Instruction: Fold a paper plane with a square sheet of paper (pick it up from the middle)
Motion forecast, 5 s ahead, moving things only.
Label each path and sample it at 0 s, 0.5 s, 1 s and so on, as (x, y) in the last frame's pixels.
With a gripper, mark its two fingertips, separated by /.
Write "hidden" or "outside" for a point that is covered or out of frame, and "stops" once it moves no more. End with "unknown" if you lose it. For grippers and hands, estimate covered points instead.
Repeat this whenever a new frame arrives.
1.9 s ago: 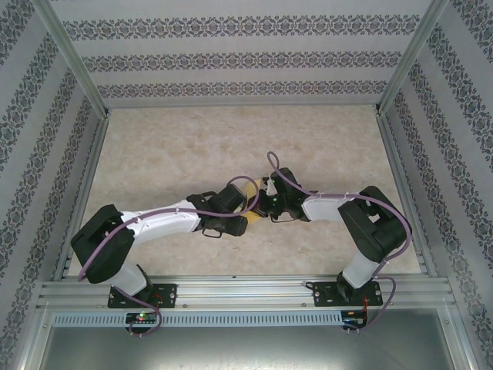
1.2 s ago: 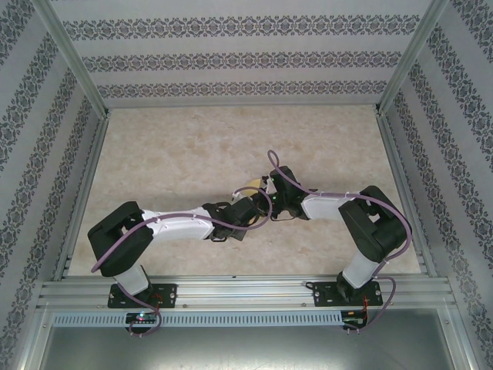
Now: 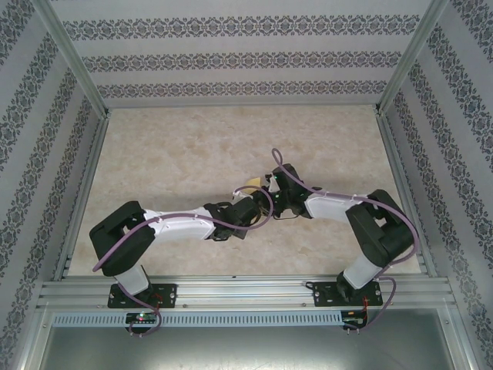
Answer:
robot's right gripper: (247, 204)/(251, 207) (262, 194)/(268, 198) (249, 212)/(250, 213) (243, 209)/(244, 209) (244, 208)/(245, 209) (244, 209)/(245, 209) (245, 206)/(246, 207) stops

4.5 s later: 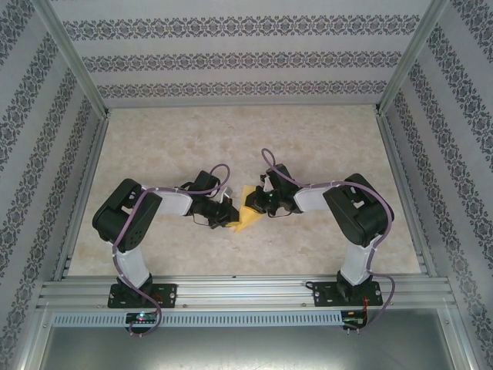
robot's left gripper: (240, 222)/(241, 222) (240, 222)/(240, 222) (240, 222)/(240, 222) (236, 225)/(238, 224) (236, 231)/(236, 231) (232, 222)/(235, 221) (238, 224)/(241, 222) (240, 227)/(241, 227) (239, 231)/(241, 230) (240, 235)/(241, 235) (237, 245)/(238, 245)

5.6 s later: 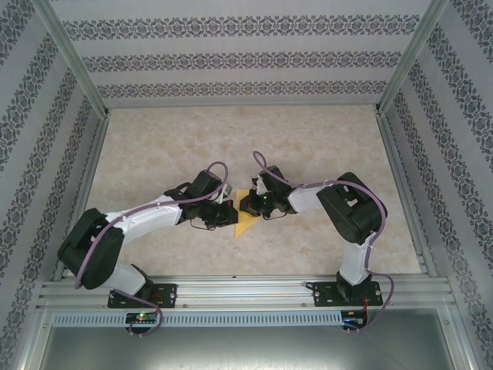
robot's left gripper: (238, 222)/(238, 221) (244, 227)/(244, 227) (238, 237)/(239, 236) (227, 246)/(228, 246) (237, 225)/(238, 224) stops
robot's right gripper: (239, 211)/(240, 211) (239, 211)/(240, 211) (240, 210)/(240, 210) (239, 210)/(240, 211) (240, 209)/(240, 209) (244, 208)/(245, 208) (259, 194)/(259, 195) (271, 180)/(272, 180) (242, 209)/(242, 209) (255, 202)/(256, 202) (276, 184)/(276, 184)

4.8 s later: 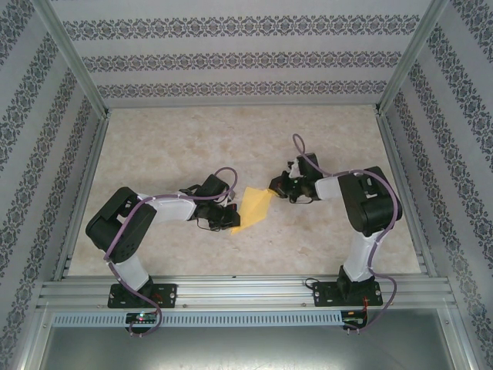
robot's left gripper: (239, 226)/(239, 226) (239, 226)/(239, 226) (239, 226)/(239, 226) (246, 213)/(246, 213) (247, 221)/(247, 221) (236, 237)/(237, 237) (226, 239)/(227, 238) (228, 214)/(234, 213) (232, 211)/(240, 211) stops
robot's right gripper: (269, 188)/(269, 188) (260, 180)/(261, 180) (252, 204)/(252, 204) (251, 204)/(251, 204) (251, 204)/(251, 204) (251, 204)/(251, 204) (249, 204)/(250, 205) (251, 192)/(256, 193) (259, 211)/(267, 215) (257, 211)/(264, 216) (256, 211)/(263, 216)

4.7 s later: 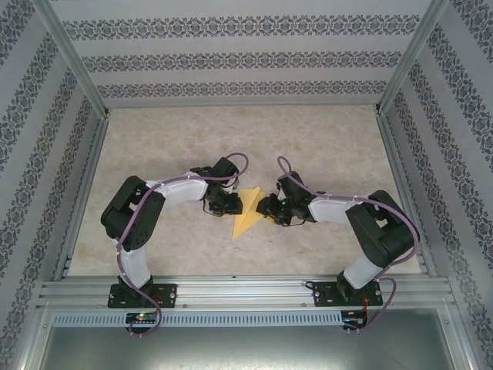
yellow folded paper: (246, 210) (245, 209) (244, 208) (244, 208) (244, 208) (244, 208) (243, 207) (267, 196) (255, 202) (244, 209) (233, 215)
robot's left gripper: (233, 214)/(239, 214) (233, 214)/(238, 214) (233, 214)/(237, 214) (233, 214)/(237, 214) (232, 214)/(237, 214) (233, 214)/(237, 213) (231, 210)/(236, 210) (200, 194)/(207, 193) (163, 197)/(176, 192) (150, 200)/(164, 193) (164, 202)/(179, 196)
robot's right gripper: (257, 212)/(264, 216) (255, 210)/(261, 214) (248, 203)/(254, 208) (243, 199)/(250, 204) (246, 204)/(252, 208) (242, 204)/(247, 207) (242, 202)/(242, 202) (265, 178)/(266, 177) (275, 193)/(276, 192) (223, 210)/(238, 206) (229, 195)/(235, 196)

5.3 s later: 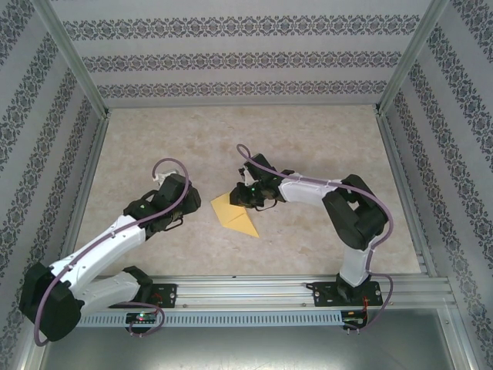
yellow folded paper: (233, 215) (239, 213) (242, 213) (243, 213) (244, 214) (244, 214) (244, 214) (245, 214) (245, 211) (245, 208) (245, 207)
robot's left gripper: (179, 201)/(194, 196) (191, 203)/(206, 199) (207, 206)/(221, 202) (215, 210)/(229, 205) (218, 212)/(232, 207) (225, 214)/(237, 208) (231, 213)/(241, 208) (236, 210)/(243, 206) (239, 207)/(241, 206) (237, 201)/(238, 201) (236, 201)/(237, 200)
robot's right gripper: (232, 202)/(235, 203) (245, 204)/(247, 205) (248, 197)/(251, 199) (244, 220)/(246, 220) (249, 222)/(250, 222) (249, 221)/(250, 222) (249, 221)/(250, 222) (249, 221)/(250, 222) (249, 220)/(251, 221) (248, 216)/(256, 214) (238, 232)/(247, 223)

